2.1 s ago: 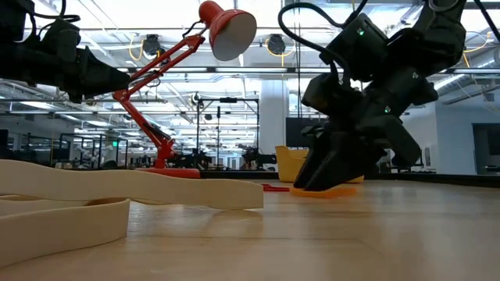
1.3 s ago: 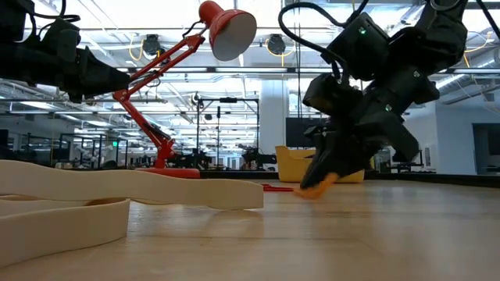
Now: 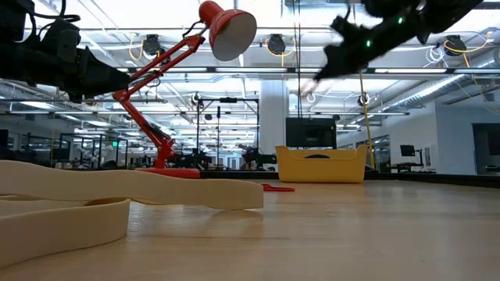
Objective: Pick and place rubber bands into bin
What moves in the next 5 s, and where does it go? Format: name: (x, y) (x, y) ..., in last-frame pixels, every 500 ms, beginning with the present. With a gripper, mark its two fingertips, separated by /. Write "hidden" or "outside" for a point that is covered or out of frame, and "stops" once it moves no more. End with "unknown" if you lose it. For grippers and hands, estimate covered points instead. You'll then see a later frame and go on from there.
orange rubber band: (309, 87) (325, 148) (322, 151) hidden hidden hidden hidden hidden hidden hidden hidden
red rubber band: (274, 188) (274, 188) (274, 188) (274, 188) (274, 188) (274, 188) (274, 188) (274, 188) (275, 189) (278, 188) (272, 71)
robot's right gripper: (316, 79)/(316, 79) (330, 138)/(330, 138) (326, 142)/(328, 143) (324, 142)/(331, 143) (297, 85)/(301, 91) (285, 36)/(284, 41) (276, 117)/(275, 119) (271, 173)/(273, 173) (277, 196)/(276, 194) (273, 190)/(273, 190) (267, 67)/(267, 67)

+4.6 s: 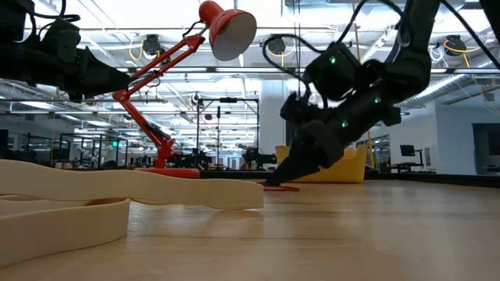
red rubber band: (279, 188) (270, 42) (288, 82) (305, 121) (315, 148) (315, 153) hidden hidden hidden hidden hidden
robot's left gripper: (128, 86)/(130, 80) (128, 86)/(130, 80) (128, 86)/(130, 80) (128, 86)/(130, 80) (128, 86)/(130, 80) (128, 86)/(130, 80) (129, 76)/(131, 69) (135, 87)/(135, 76) (171, 87)/(171, 80) (216, 119)/(218, 117) (203, 171)/(203, 173)
robot's right gripper: (270, 179)/(270, 179) (276, 45)/(276, 45) (308, 37)/(308, 37) (324, 116)/(324, 116) (327, 154)/(327, 154) (322, 142)/(324, 142) (312, 97)/(319, 101) (311, 50)/(315, 57) (311, 52)/(315, 57) (318, 68)/(321, 72) (320, 71)/(322, 74)

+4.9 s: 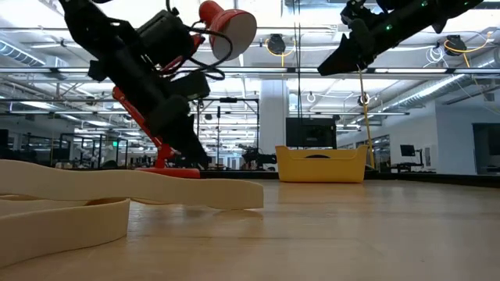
black rubber band: hidden hidden hidden hidden (225, 129) (248, 86) (261, 59) (263, 59) (268, 60) (278, 64) (300, 62)
robot's left gripper: (209, 163)/(210, 164) (190, 181)/(190, 183) (189, 183)/(189, 183) (199, 172)/(199, 172) (254, 81)/(254, 81) (275, 29)/(275, 29) (277, 25)/(277, 25) (276, 27)/(276, 26) (276, 26)/(276, 25) (275, 27)/(277, 25) (246, 61)/(249, 57)
robot's right gripper: (320, 71)/(322, 74) (321, 72)/(322, 74) (321, 73)/(323, 75) (322, 74)/(324, 76) (319, 67)/(321, 73) (317, 25)/(312, 39) (284, 31)/(281, 45) (278, 24)/(274, 35) (277, 31)/(277, 31) (278, 28)/(278, 28) (294, 34)/(294, 34)

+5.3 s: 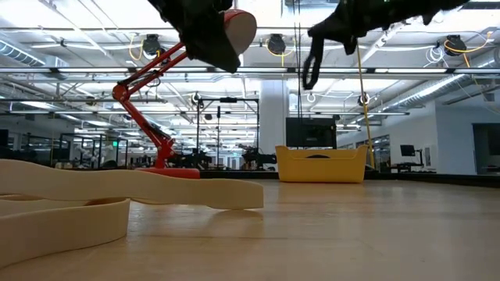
black rubber band: (314, 59) (322, 114) (322, 150) (311, 155) (310, 157) stops
robot's left gripper: (237, 71)/(240, 66) (237, 71)/(241, 65) (237, 72)/(241, 65) (237, 72)/(241, 66) (236, 72)/(241, 65) (239, 68)/(241, 61) (232, 132)/(230, 130) (218, 190)/(214, 192) (214, 197)/(212, 198) (207, 181)/(207, 181) (234, 63)/(234, 63)
robot's right gripper: (309, 33)/(309, 33) (314, 92)/(314, 92) (320, 143)/(320, 143) (319, 148)/(321, 148) (317, 130)/(321, 130) (310, 70)/(309, 75) (318, 83)/(318, 85) (316, 80)/(317, 83) (313, 76)/(314, 79) (313, 75)/(315, 80) (313, 49)/(310, 62)

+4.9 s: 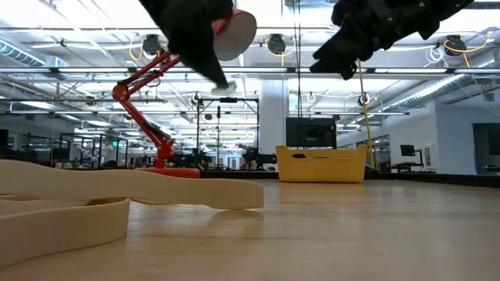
green rubber band: (224, 88) (251, 35) (252, 35) (253, 34) (254, 35) (264, 34) (292, 34) (301, 77) (311, 120) (319, 155) hidden
robot's left gripper: (228, 85)/(228, 85) (252, 31)/(253, 31) (253, 32)/(253, 32) (256, 29)/(256, 28) (255, 31)/(256, 30) (254, 33)/(255, 30) (211, 80)/(216, 73) (202, 85)/(208, 78) (202, 85)/(208, 77) (205, 83)/(212, 75) (209, 81)/(216, 72)
robot's right gripper: (315, 57)/(312, 69) (298, 18)/(293, 34) (273, 16)/(268, 33) (261, 26)/(259, 43) (259, 29)/(258, 31) (262, 26)/(262, 26) (292, 21)/(292, 21) (309, 74)/(309, 74) (315, 139)/(315, 139) (318, 151)/(319, 151) (317, 152)/(322, 152)

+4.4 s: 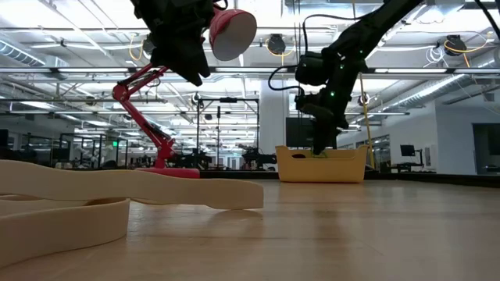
black rubber band: hidden hidden hidden hidden hidden hidden hidden (236, 101) (252, 87) (259, 71) (259, 64)
robot's left gripper: (202, 85)/(209, 77) (209, 81)/(216, 72) (165, 103)/(168, 100) (104, 144)/(103, 147) (69, 180)/(66, 185) (69, 190)/(68, 191) (101, 177)/(101, 177) (218, 93)/(218, 93) (256, 56)/(256, 55) (266, 34)/(266, 34) (267, 32)/(267, 32)
robot's right gripper: (317, 152)/(318, 152) (318, 152)/(322, 152) (309, 117)/(316, 119) (313, 80)/(320, 85) (313, 80)/(320, 85) (313, 80)/(320, 85) (310, 68)/(314, 75) (312, 28)/(307, 40) (300, 20)/(293, 36) (298, 29)/(293, 45) (275, 35)/(272, 52)

